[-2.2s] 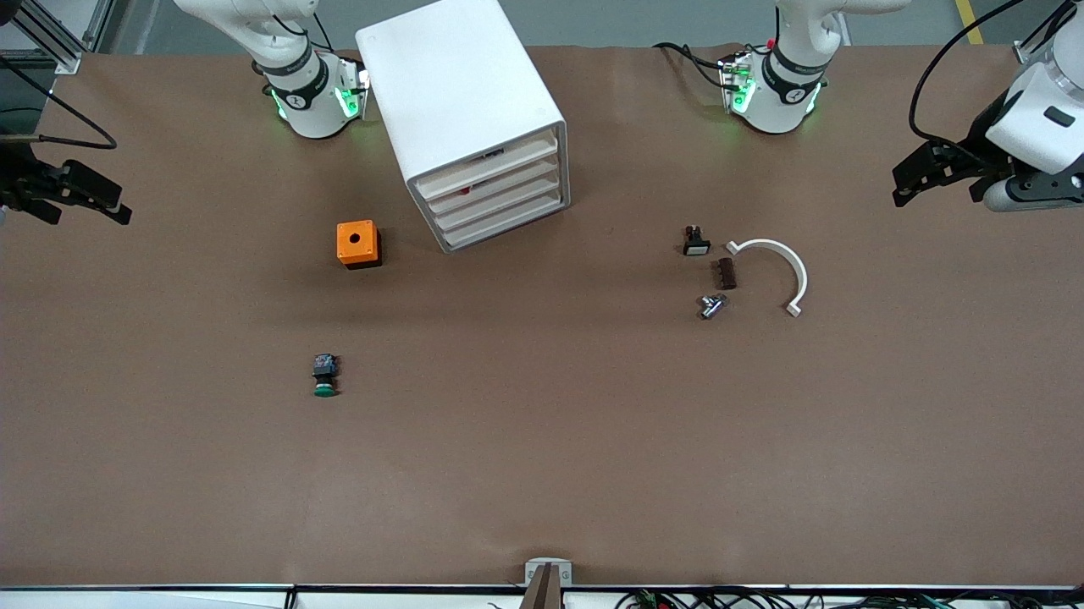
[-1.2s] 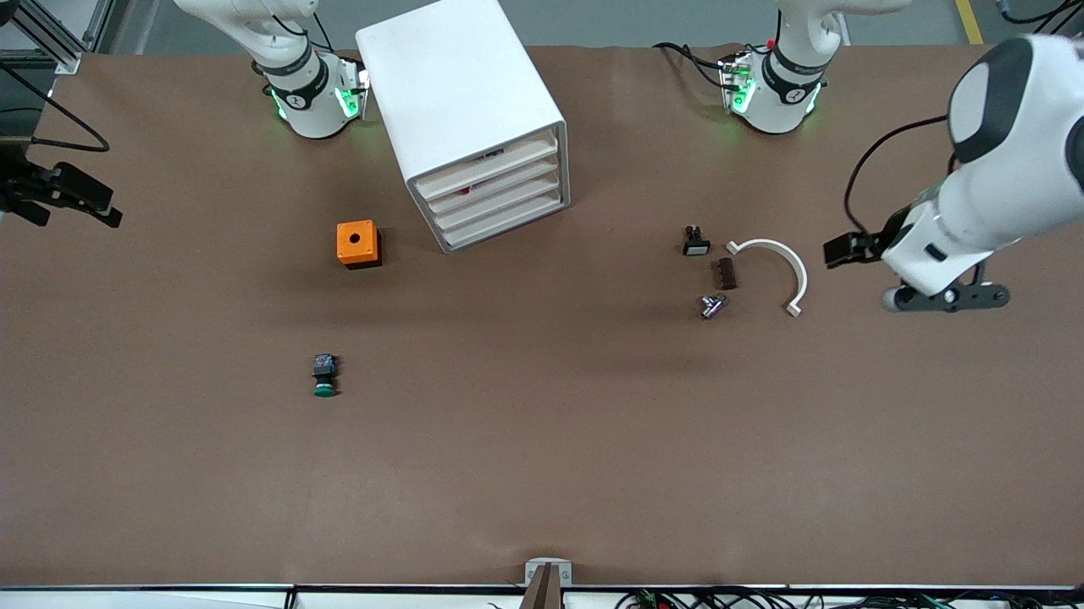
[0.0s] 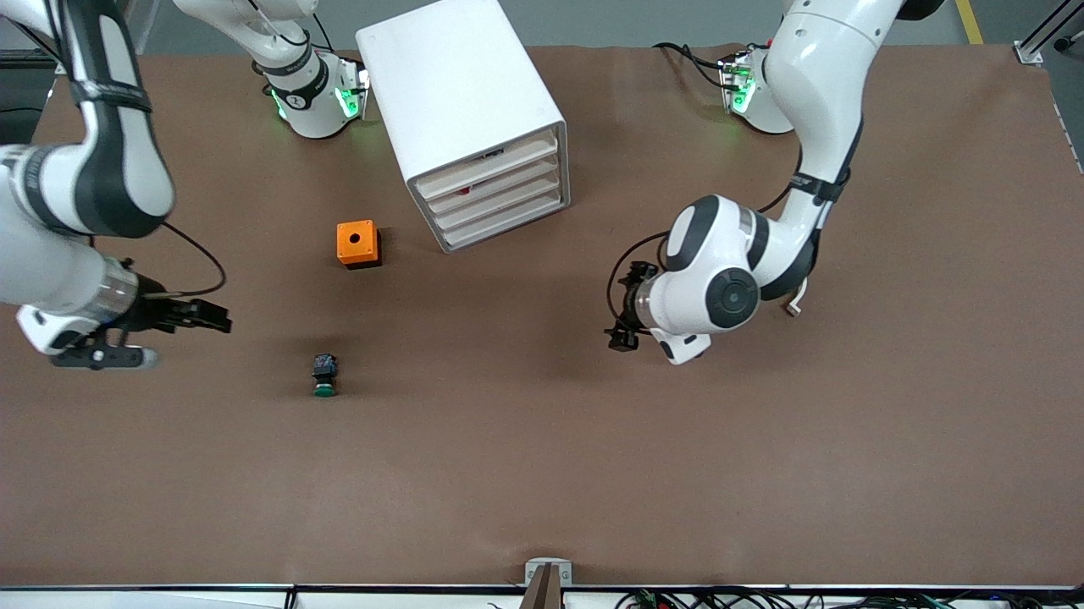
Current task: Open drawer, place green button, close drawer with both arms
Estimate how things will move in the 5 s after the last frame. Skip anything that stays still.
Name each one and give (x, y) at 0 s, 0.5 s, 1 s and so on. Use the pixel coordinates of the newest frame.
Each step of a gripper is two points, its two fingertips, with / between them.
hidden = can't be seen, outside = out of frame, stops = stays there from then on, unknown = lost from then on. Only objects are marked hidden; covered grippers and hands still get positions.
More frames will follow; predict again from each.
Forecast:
green push button: (325, 376) (325, 376) (325, 376) (325, 376) (322, 374) (303, 360) (357, 313) (435, 276) (463, 274) (491, 272) (515, 270)
white drawer: (479, 159) (479, 159) (479, 159) (479, 159) (482, 166) (503, 213) (508, 227) stops
robot's left gripper: (608, 329)/(619, 283) (542, 284)/(536, 241) (507, 232)/(498, 208) (502, 209)/(495, 194) (500, 207)/(498, 202) (523, 267)/(522, 262) (535, 308)/(527, 284) (604, 361)/(594, 317) (676, 377)/(673, 324) (716, 364)/(738, 311) (736, 344)/(781, 307)
robot's right gripper: (177, 328)/(229, 328) (270, 356)/(317, 353) (296, 368)/(341, 364) (305, 370)/(349, 366) (316, 372)/(334, 369) (296, 352)/(316, 354) (358, 296)/(375, 309) (440, 262)/(452, 278) (494, 253)/(503, 270) (515, 256)/(522, 273) (517, 242)/(531, 275)

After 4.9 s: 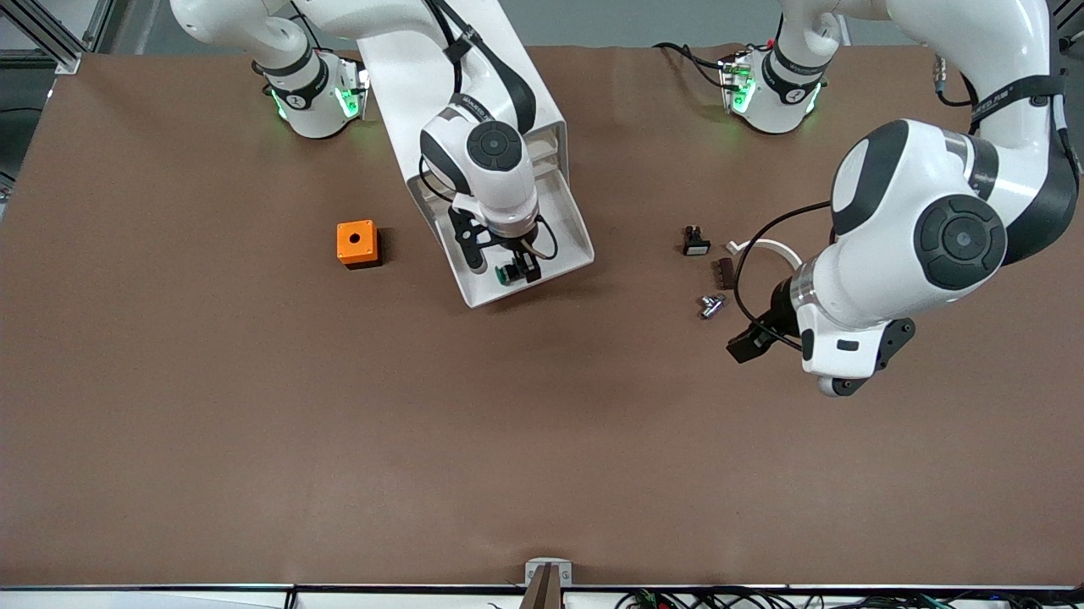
white drawer: (508, 227) (508, 227) (508, 227) (508, 227) (508, 227) (508, 227) (508, 226) (503, 215) (490, 184) (484, 169) (479, 159)
robot's left gripper: (736, 346)/(779, 307) (729, 337)/(781, 309) (707, 330)/(765, 313) (648, 356)/(703, 345) (611, 380)/(660, 372) (562, 361)/(606, 349) (527, 325)/(569, 311) (510, 288)/(551, 274) (491, 251)/(530, 236) (481, 230)/(519, 213) (486, 247)/(524, 227)
robot's right gripper: (518, 245)/(530, 274) (465, 245)/(502, 276) (290, 278)/(347, 291) (135, 281)/(198, 281) (88, 268)/(153, 269) (81, 268)/(147, 270) (73, 255)/(140, 256) (78, 251)/(144, 252) (55, 227)/(122, 227) (73, 215)/(138, 216) (81, 215)/(146, 215)

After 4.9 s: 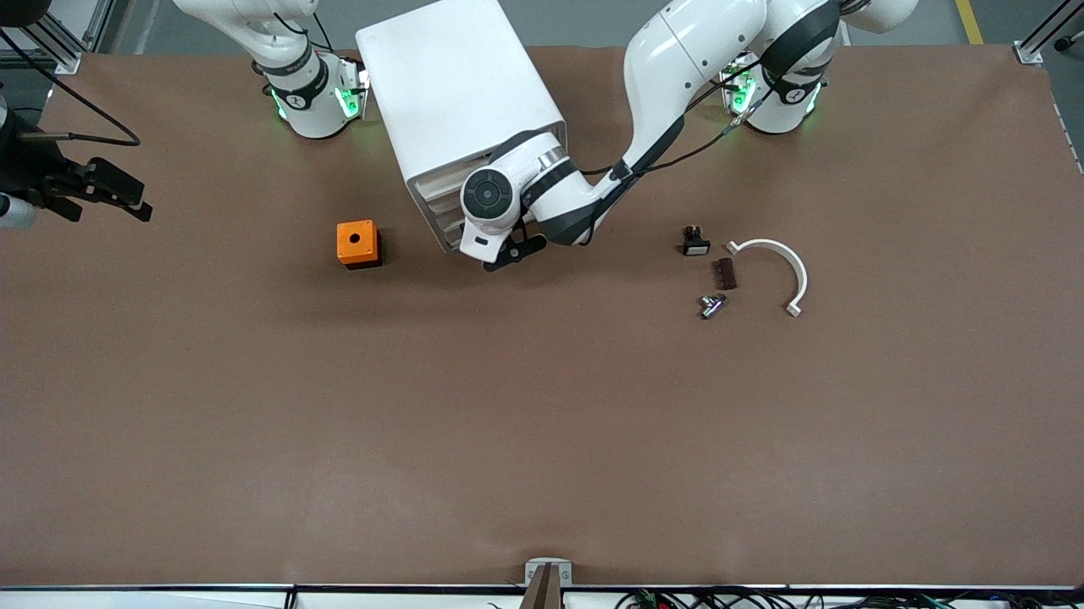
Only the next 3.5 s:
robot's left gripper: (479, 230)/(517, 212) (550, 323)/(590, 298) (699, 359)/(750, 333) (827, 320)/(889, 297) (874, 254)/(943, 236) (890, 191)/(960, 179) (886, 180)/(958, 172) unknown
robot's right gripper: (82, 216)/(147, 215) (75, 215)/(140, 215) (59, 212)/(129, 213) stops

